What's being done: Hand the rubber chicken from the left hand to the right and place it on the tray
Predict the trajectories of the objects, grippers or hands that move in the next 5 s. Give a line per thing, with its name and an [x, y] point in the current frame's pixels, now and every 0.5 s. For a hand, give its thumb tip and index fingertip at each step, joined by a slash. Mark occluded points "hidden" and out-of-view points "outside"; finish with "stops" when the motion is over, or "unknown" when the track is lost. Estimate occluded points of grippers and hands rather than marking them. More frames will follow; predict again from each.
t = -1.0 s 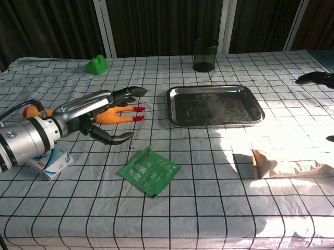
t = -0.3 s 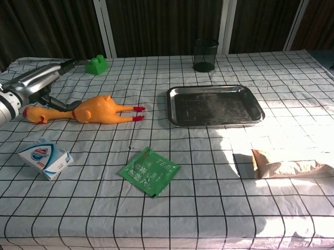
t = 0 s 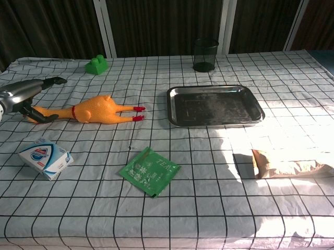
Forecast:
orange rubber chicken: [88, 111] [88, 114] [95, 102] [108, 79] [153, 94] [159, 97] [162, 97] [162, 97] [160, 95] stops
left robot hand: [57, 116]/[66, 81] [63, 121]/[68, 103] [70, 108]/[73, 96] [81, 90]/[83, 78] [117, 104]/[120, 91] [125, 104]/[127, 92] [127, 101]/[129, 90] [125, 101]/[128, 90] stops
right robot hand: outside outside outside outside [288, 68]/[262, 10] [199, 88]/[177, 48] [168, 104]/[151, 69] [169, 104]/[157, 76] [181, 106]/[160, 64] [182, 109]/[161, 62] [177, 107]/[166, 71]

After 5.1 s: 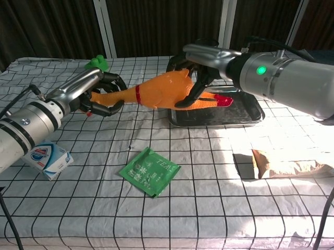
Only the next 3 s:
orange rubber chicken: [161, 94] [162, 95] [165, 96] [164, 96] [180, 81] [220, 69] [218, 88]
left robot hand: [123, 101]/[126, 90] [125, 102]/[127, 91] [127, 104]/[129, 93] [125, 101]/[128, 90] [109, 93]/[116, 57] [68, 85]/[70, 44] [60, 102]/[64, 63]
right robot hand: [176, 105]/[168, 73] [180, 107]/[170, 74] [178, 102]/[160, 57] [171, 108]/[160, 79] [189, 91]/[181, 62] [227, 78]/[221, 52] [237, 100]/[221, 64]

